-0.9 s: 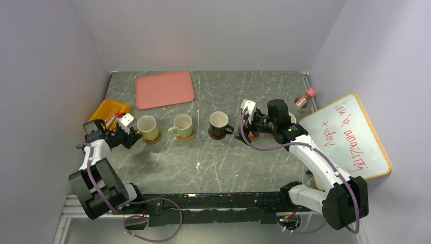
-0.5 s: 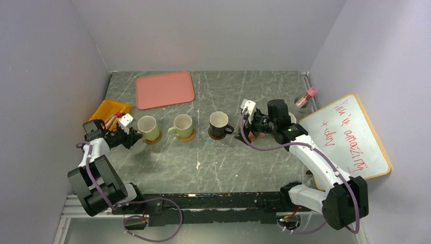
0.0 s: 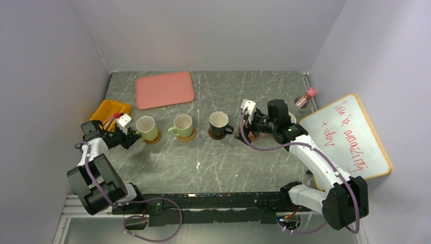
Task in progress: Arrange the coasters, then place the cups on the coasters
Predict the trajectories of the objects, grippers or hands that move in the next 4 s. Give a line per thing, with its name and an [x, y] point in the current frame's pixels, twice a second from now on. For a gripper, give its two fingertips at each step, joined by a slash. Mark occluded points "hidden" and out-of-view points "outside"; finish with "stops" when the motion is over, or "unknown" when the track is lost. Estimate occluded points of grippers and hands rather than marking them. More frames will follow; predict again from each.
robot's left gripper: [139, 134]/[141, 135] [140, 134]/[142, 135] [139, 133]/[142, 135] [139, 133]/[141, 135] [133, 129]/[143, 140] [127, 129]/[138, 142] [128, 136]/[139, 150] [135, 144]/[147, 160] [125, 118]/[141, 130]
robot's right gripper: [234, 136]/[242, 118] [234, 136]/[242, 118] [234, 136]/[242, 118] [234, 136]/[242, 118] [234, 136]/[242, 118] [239, 133]/[249, 114] [257, 134]/[276, 117] [262, 143]/[282, 127] [266, 139]/[287, 125]

